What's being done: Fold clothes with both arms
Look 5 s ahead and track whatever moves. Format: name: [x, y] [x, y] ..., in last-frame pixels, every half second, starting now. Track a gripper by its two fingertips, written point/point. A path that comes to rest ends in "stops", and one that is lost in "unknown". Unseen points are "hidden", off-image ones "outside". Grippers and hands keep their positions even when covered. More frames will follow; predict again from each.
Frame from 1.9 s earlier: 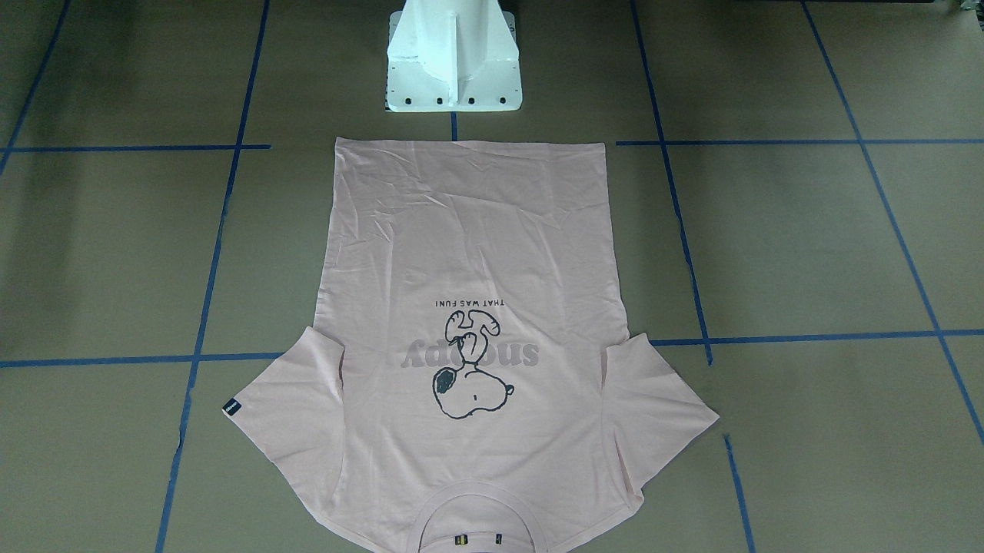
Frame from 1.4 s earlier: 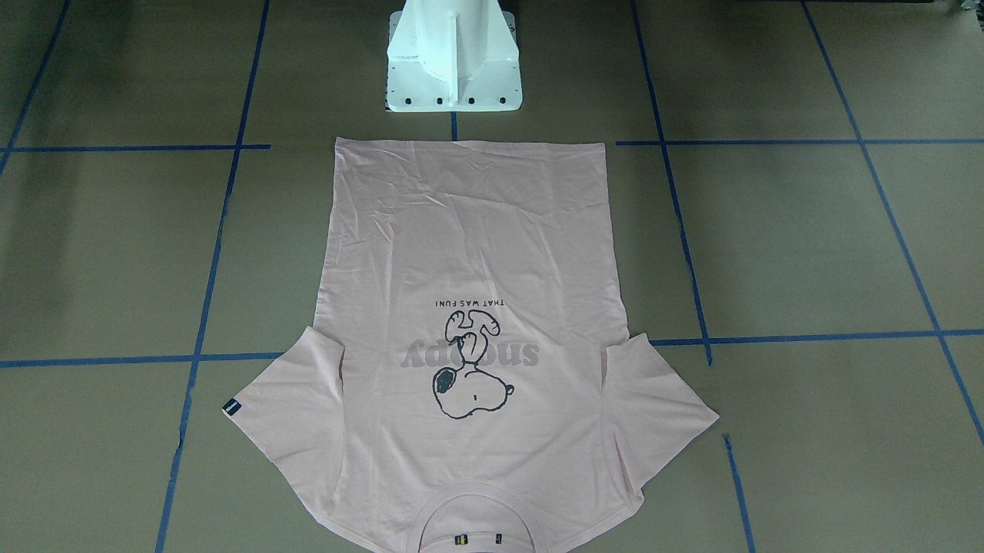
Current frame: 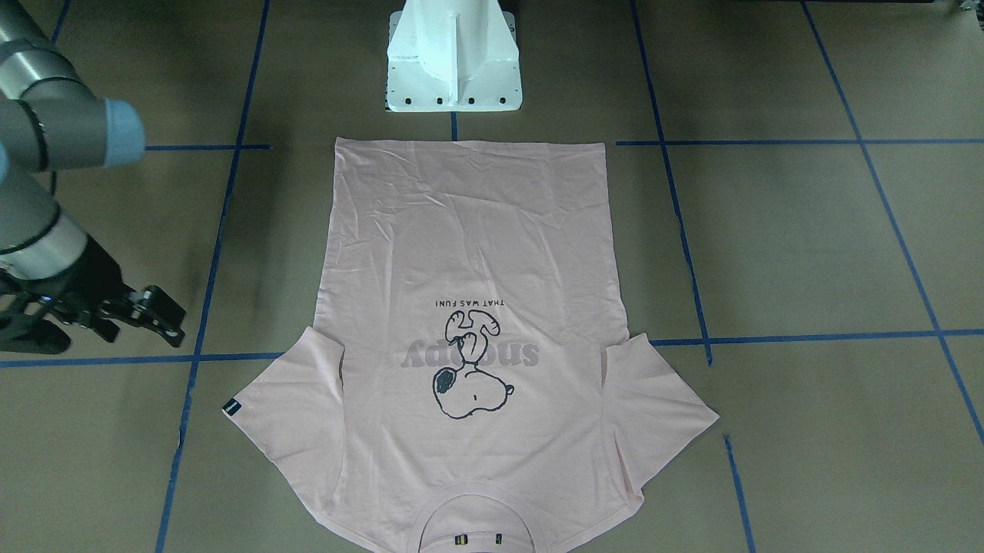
robot's left gripper: outside outside outside outside outside outside outside outside outside [955, 240]/[901, 223] [849, 324]/[796, 318]
robot's right gripper: [182, 345]/[121, 341] [237, 394]/[193, 386] [240, 407]/[199, 399] [246, 418]/[209, 410] [245, 416]/[214, 410] [237, 415]/[232, 414] [282, 419]/[281, 419] [339, 423]/[337, 423] [380, 420]/[341, 417] [328, 369]/[269, 369] [223, 292]/[169, 296]

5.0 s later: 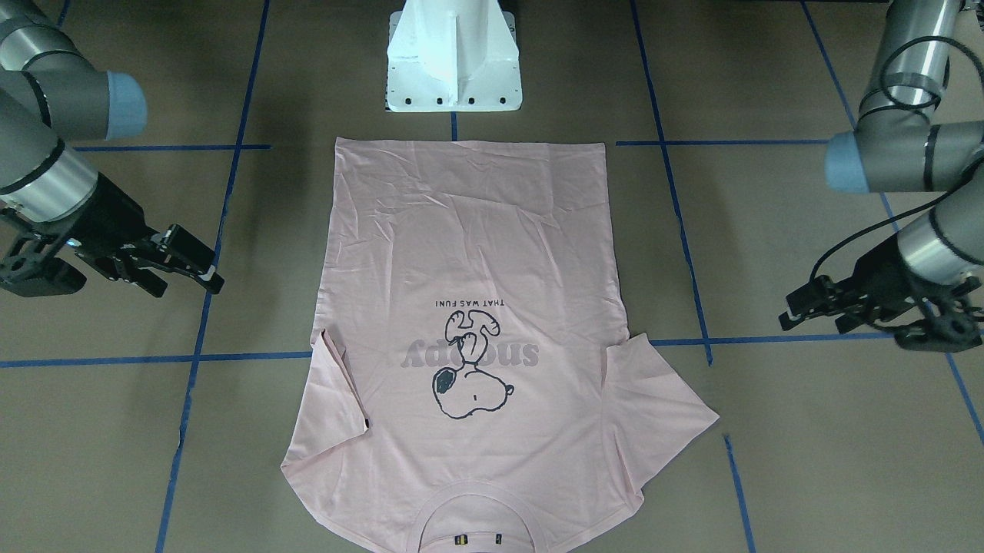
robot's left gripper: [841, 328]/[788, 324] [745, 375]/[695, 380] [729, 401]/[692, 406] [722, 412]/[692, 416] [714, 414]/[698, 416] [693, 419]/[693, 419] [622, 415]/[622, 415] [591, 428]/[590, 428] [587, 425]/[578, 427] [595, 398]/[557, 409] [615, 324]/[579, 329]
robot's right gripper: [218, 288]/[165, 292] [178, 247]/[129, 252] [170, 237]/[121, 242] [169, 238]/[121, 242] [170, 238]/[121, 243] [170, 238]/[121, 243] [172, 238]/[124, 243] [174, 240]/[125, 245] [179, 242]/[130, 247] [251, 246]/[200, 252] [347, 215]/[304, 211]

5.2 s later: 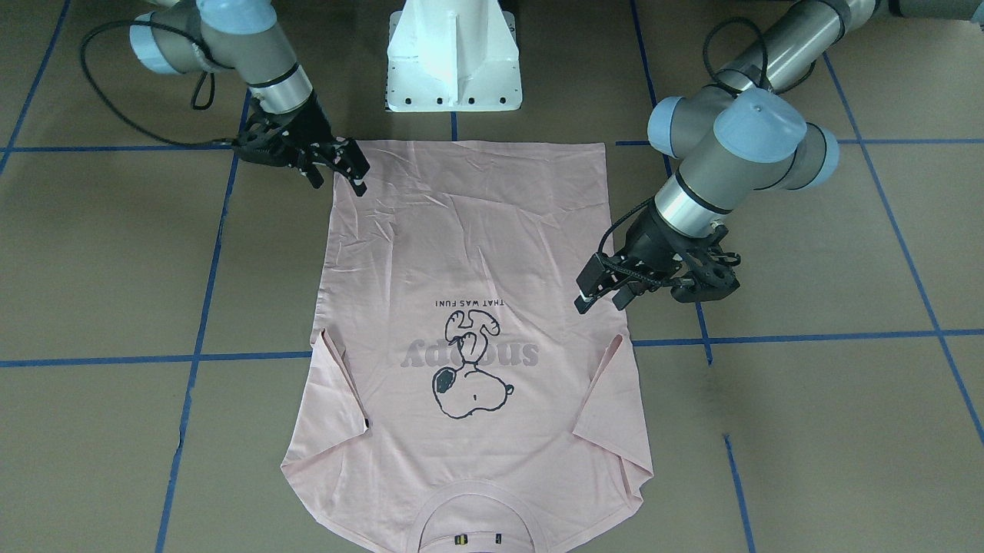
robot's left gripper: [615, 310]/[580, 313] [622, 302]/[587, 304] [624, 301]/[589, 303] [624, 301]/[589, 304] [622, 300]/[586, 302] [620, 243]/[580, 245] [597, 178]/[562, 186] [607, 157]/[576, 166] [612, 150]/[584, 159] [607, 152]/[593, 156] [598, 150]/[598, 150]
robot's right gripper: [362, 193]/[322, 186] [368, 148]/[333, 136] [360, 145]/[329, 132] [355, 147]/[331, 137] [343, 146]/[343, 145] [346, 146]/[345, 145] [347, 141]/[347, 141] stops

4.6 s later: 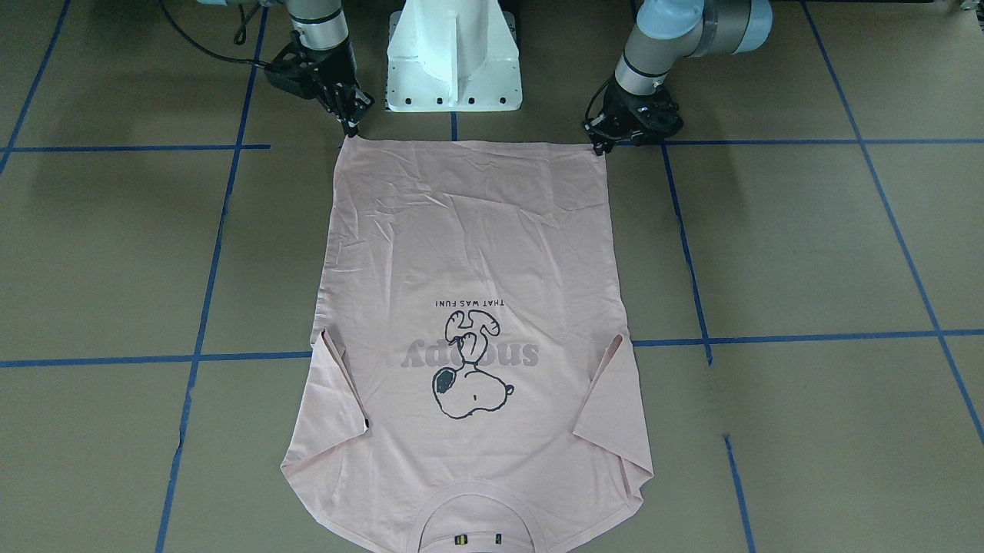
pink Snoopy T-shirt: [470, 359] [469, 358] [464, 322] [464, 332] [466, 352] [467, 371] [467, 376] stops
robot's left gripper: [604, 153]/[597, 155] [594, 142]/[594, 143] [578, 95]/[578, 95] [577, 137]/[576, 137] [630, 249]/[629, 249] [665, 297]/[664, 297] [663, 375]/[662, 375] [666, 413]/[666, 414] [654, 416]/[654, 416] [650, 418]/[649, 418] [683, 399]/[645, 411]
robot's right gripper: [353, 136]/[352, 136] [350, 133]/[349, 133] [317, 97]/[316, 97] [322, 134]/[321, 134] [324, 243]/[324, 243] [297, 318]/[296, 317] [307, 394]/[307, 393] [302, 428]/[301, 428] [297, 438]/[296, 437] [309, 439]/[293, 431] [327, 428]/[274, 410]

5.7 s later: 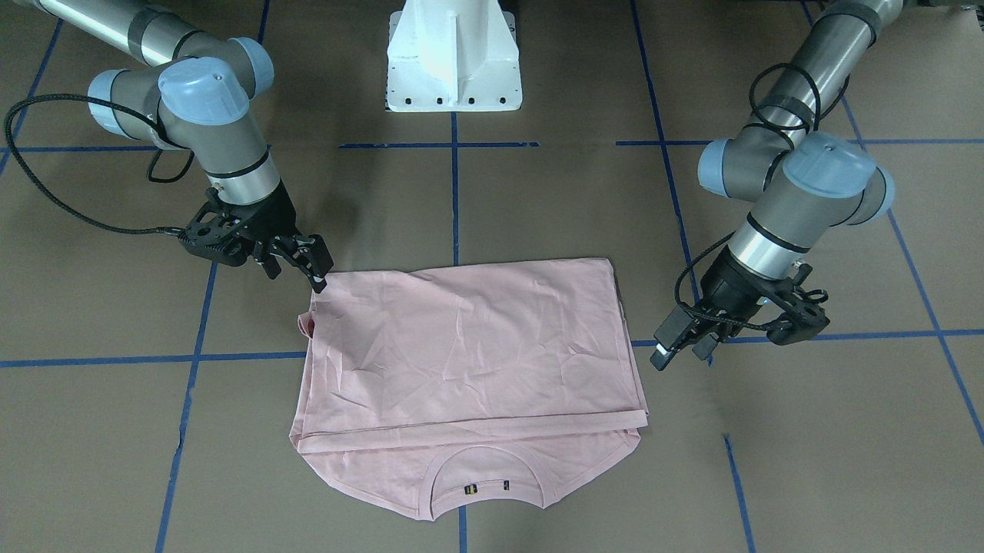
pink Snoopy T-shirt: [467, 381] [467, 381] [467, 381] [467, 381] [462, 370] [432, 312] [402, 254] [386, 223] stops
robot's left gripper: [697, 360]/[657, 369] [692, 357]/[653, 366] [693, 358]/[654, 366] [692, 357]/[654, 366] [691, 356]/[653, 364] [684, 350]/[645, 356] [668, 327]/[630, 331] [617, 250]/[580, 252] [579, 189]/[541, 197] [560, 195]/[533, 205] [555, 206]/[530, 216]
robot's right gripper: [321, 291]/[276, 278] [325, 281]/[299, 271] [333, 279]/[307, 268] [331, 281]/[314, 273] [322, 276]/[322, 276] [313, 201]/[313, 201] [319, 76]/[318, 76] [341, 45]/[316, 40] [370, 70]/[329, 65] [357, 110]/[317, 102] [358, 118]/[319, 111]

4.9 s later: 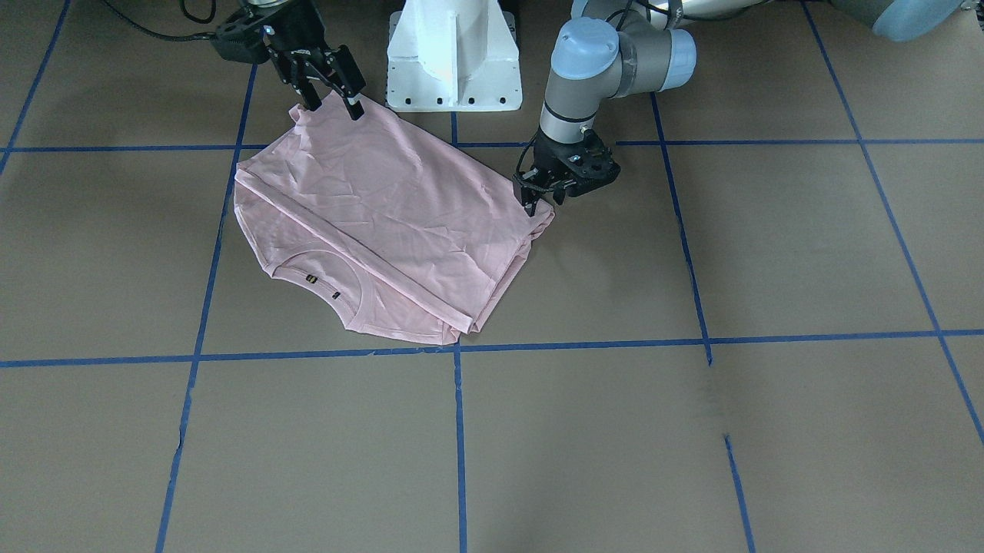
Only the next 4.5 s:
pink Snoopy T-shirt: [386, 223] [386, 223] [404, 240] [431, 268] [455, 292] [462, 299] [468, 306] [474, 312] stops
robot's left gripper: [556, 205]/[530, 216] [552, 211]/[539, 216] [556, 218]/[555, 218] [583, 272]/[582, 272] [603, 407]/[603, 407] [623, 390]/[599, 396] [635, 324]/[600, 331] [630, 318]/[595, 325] stops
robot's right gripper: [358, 118]/[319, 110] [358, 118]/[319, 111] [359, 118]/[319, 111] [357, 120]/[318, 113] [353, 126]/[314, 118] [383, 149]/[344, 139] [421, 175]/[384, 162] [418, 187]/[386, 173] [409, 187]/[388, 177] [408, 186]/[391, 178]

